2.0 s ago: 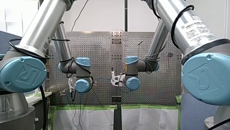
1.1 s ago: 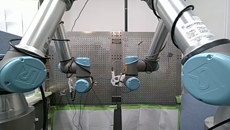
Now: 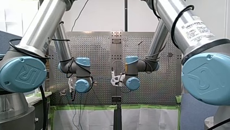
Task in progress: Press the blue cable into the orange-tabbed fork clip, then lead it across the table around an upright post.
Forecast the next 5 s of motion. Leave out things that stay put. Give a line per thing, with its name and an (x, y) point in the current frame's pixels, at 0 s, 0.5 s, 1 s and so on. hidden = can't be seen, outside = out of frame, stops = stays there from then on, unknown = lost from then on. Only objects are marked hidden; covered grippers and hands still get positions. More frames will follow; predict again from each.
thin blue cable: (80, 101) (80, 101) (80, 101) (80, 101) (80, 101) (80, 101) (78, 101) (76, 102) (75, 104) (75, 105) (75, 107)
robot's left gripper: (90, 79) (90, 79) (90, 79) (90, 79) (90, 79) (89, 79) (89, 79) (88, 77) (84, 81) (84, 81) (82, 84)
robot's right gripper: (123, 77) (123, 77) (123, 77) (123, 77) (123, 76) (123, 77) (119, 84) (120, 91) (117, 86) (116, 91) (119, 93)

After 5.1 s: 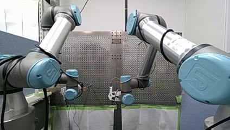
robot's left gripper: (81, 85) (78, 93) (80, 94) (80, 93) (80, 91) (81, 89) (81, 87) (81, 88) (79, 89) (80, 92) (81, 91)
robot's right gripper: (119, 93) (120, 95) (120, 95) (119, 93) (118, 92) (120, 92) (123, 91) (125, 88) stops

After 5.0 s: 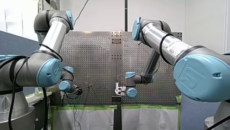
thin blue cable: (76, 106) (79, 106) (82, 105) (80, 105) stops
robot's left gripper: (81, 91) (84, 93) (85, 87) (85, 86) (86, 86) (86, 87) (88, 88) (92, 87) (97, 85) (95, 88) (93, 86)

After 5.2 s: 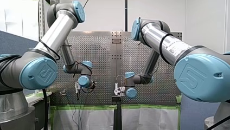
thin blue cable: (81, 103) (82, 103) (82, 103) (82, 103) (83, 101) (85, 96) (88, 90) (90, 83) (92, 79) (93, 78) (95, 77)
robot's left gripper: (93, 85) (94, 87) (95, 86) (95, 86) (96, 85) (98, 79) (101, 71) (106, 59) (108, 54) (110, 52) (113, 49)
robot's right gripper: (124, 90) (124, 90) (124, 90) (124, 90) (125, 90) (125, 83) (125, 74) (125, 63) (126, 52) (129, 41) (132, 31)

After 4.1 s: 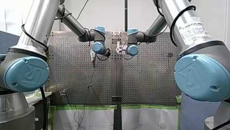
thin blue cable: (92, 78) (94, 77) (95, 76) (96, 75) (96, 73) (97, 73) (99, 73) (100, 73) (101, 73) (104, 72) (106, 72)
robot's left gripper: (109, 53) (111, 52) (113, 48) (116, 44) (118, 38) (120, 38) (123, 39) (126, 41) (127, 45) (128, 49) (129, 52)
robot's right gripper: (127, 50) (129, 38) (133, 30) (138, 31) (143, 31) (147, 31) (151, 33) (155, 36) (157, 43) (157, 51) (155, 57)

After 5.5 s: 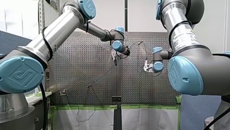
thin blue cable: (109, 71) (111, 70) (112, 69) (114, 68) (115, 67) (116, 67) (116, 66) (116, 67) (116, 69) stops
robot's left gripper: (128, 52) (128, 52) (128, 52) (128, 52) (128, 52) (128, 52) (128, 53) (128, 53) (126, 56) (125, 58) (125, 54)
robot's right gripper: (155, 69) (160, 76) (164, 79) (170, 88) (174, 93) (175, 92) (175, 93) stops

